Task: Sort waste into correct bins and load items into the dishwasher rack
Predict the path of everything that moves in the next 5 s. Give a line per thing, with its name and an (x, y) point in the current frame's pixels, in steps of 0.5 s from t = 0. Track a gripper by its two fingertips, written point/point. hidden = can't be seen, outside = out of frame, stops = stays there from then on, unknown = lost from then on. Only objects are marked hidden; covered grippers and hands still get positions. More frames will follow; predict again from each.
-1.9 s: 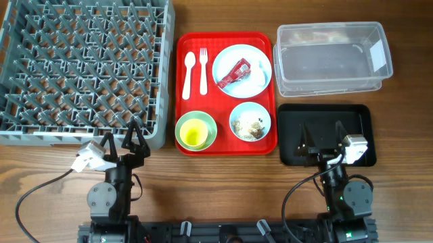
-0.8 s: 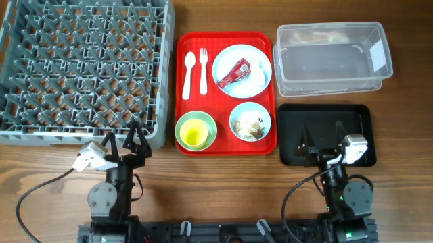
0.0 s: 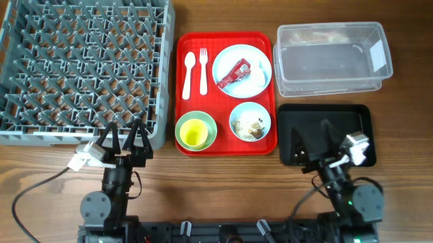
red wrapper: (234, 74) (234, 74) (234, 74) (234, 74) (235, 78) (236, 80) (236, 80) (234, 81) (247, 69) (302, 35) (302, 71)
robot's left gripper: (113, 123)/(138, 120) (115, 112)/(146, 98) (133, 115)/(163, 97) (120, 101)/(154, 88) (108, 127)/(147, 130) stops
robot's right gripper: (294, 128)/(323, 120) (296, 111)/(331, 112) (251, 85)/(281, 86) (224, 63)/(249, 60) (229, 76)/(243, 75) (236, 75)/(236, 75) (224, 72)/(250, 76) (231, 81)/(244, 84) (240, 73)/(240, 73) (305, 42)/(306, 42) (261, 54)/(278, 50)

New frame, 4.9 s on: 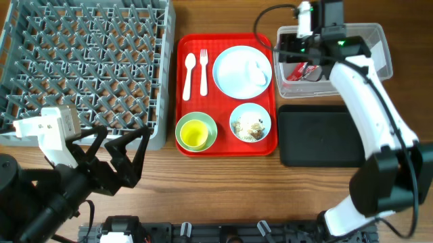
crumpled white napkin: (256, 74) hidden hidden (295, 68) hidden hidden (286, 70) stops
light blue bowl: (250, 122) (250, 122) (250, 122) (250, 122) (250, 122) (250, 122) (250, 122) (252, 124) (255, 126) (259, 122) (282, 121)
rice and food scraps: (250, 126) (250, 126) (250, 126) (250, 126) (250, 126) (250, 126) (250, 126) (251, 128) (254, 130) (259, 127) (286, 128)
robot's right gripper: (276, 48)/(298, 46) (239, 73)/(259, 65) (252, 84)/(252, 83) (296, 42)/(298, 42) (277, 62)/(309, 65) (247, 119)/(262, 118) (226, 125)/(238, 124) (231, 126)/(232, 126) (237, 127)/(238, 127) (239, 125)/(239, 125) (273, 112)/(274, 112)

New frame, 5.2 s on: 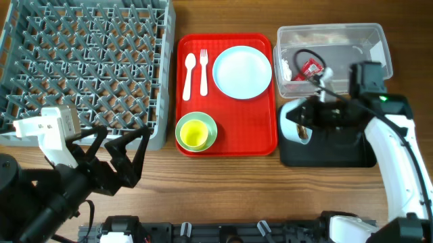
light blue bowl: (296, 122) (297, 123) (304, 119) (306, 111) (292, 112) (278, 113) (267, 116) (255, 119) stops
rice and food scraps: (302, 130) (306, 142) (310, 144) (312, 140) stops
robot's left gripper: (105, 127)/(145, 129) (105, 127)/(145, 129) (105, 127)/(145, 129) (105, 127)/(145, 129) (105, 127)/(145, 129) (105, 127)/(145, 129) (105, 127)/(145, 129) (105, 127)/(145, 129) (107, 123)/(145, 124) (119, 140)/(146, 127) (125, 138)/(152, 128)
robot's right gripper: (287, 116)/(287, 116) (299, 118)/(299, 118) (307, 114)/(307, 114) (310, 108)/(310, 108) (310, 111)/(310, 111) (263, 113)/(263, 113) (238, 118)/(240, 117) (226, 113)/(256, 109) (278, 104)/(313, 106) (250, 107)/(268, 106) (222, 111)/(235, 111)

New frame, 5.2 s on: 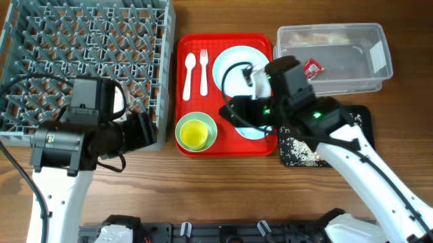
yellow cup: (194, 134) (194, 134) (200, 134) (228, 103) (245, 87) (232, 96) (213, 105) (209, 103) (209, 101) (190, 85) (147, 100)
robot's left gripper: (131, 138)/(155, 130) (121, 142)/(152, 133) (114, 149)/(151, 139) (122, 133)/(158, 123) (198, 99)/(208, 101) (207, 107)/(203, 113) (207, 108)/(203, 113) (211, 111)/(208, 117) (211, 111)/(209, 115) (194, 97)/(194, 100) (135, 116)/(154, 108)
robot's right gripper: (219, 113)/(231, 112) (202, 132)/(213, 130) (209, 131)/(210, 131) (235, 95)/(235, 96) (258, 83)/(258, 83) (238, 85)/(238, 85) (218, 98)/(218, 98) (217, 94)/(217, 94) (218, 100)/(217, 91) (233, 95)/(234, 87) (267, 111)/(289, 113)

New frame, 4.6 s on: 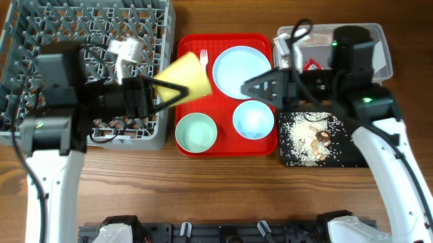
yellow cup: (183, 80) (138, 105) (135, 119) (140, 121) stops
robot's left gripper: (181, 91)/(184, 92) (125, 124)/(145, 115) (123, 128)/(142, 119) (125, 131)/(153, 116) (112, 112)/(145, 100) (100, 131)/(140, 120) stops
robot's right gripper: (244, 90)/(248, 86) (270, 111)/(292, 114) (272, 111)/(295, 113) (272, 111)/(295, 113) (238, 124)/(257, 121) (232, 124)/(246, 123) (224, 113)/(240, 111) (221, 103)/(251, 102) (230, 112)/(259, 108) (278, 106)/(318, 70) (290, 126)/(327, 110)

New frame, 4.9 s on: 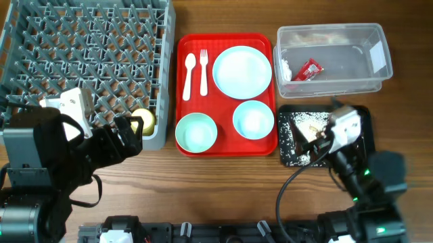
robot's left gripper: (100, 131)/(140, 120) (100, 131)/(140, 120) (100, 131)/(140, 120) (109, 128)/(145, 117) (183, 105)/(220, 103) (194, 81)/(218, 80) (197, 67)/(211, 65) (201, 74)/(209, 74) (206, 73)/(207, 73) (201, 69)/(201, 69) (145, 60)/(146, 60)
robot's right gripper: (290, 120)/(328, 102) (291, 132)/(326, 120) stops

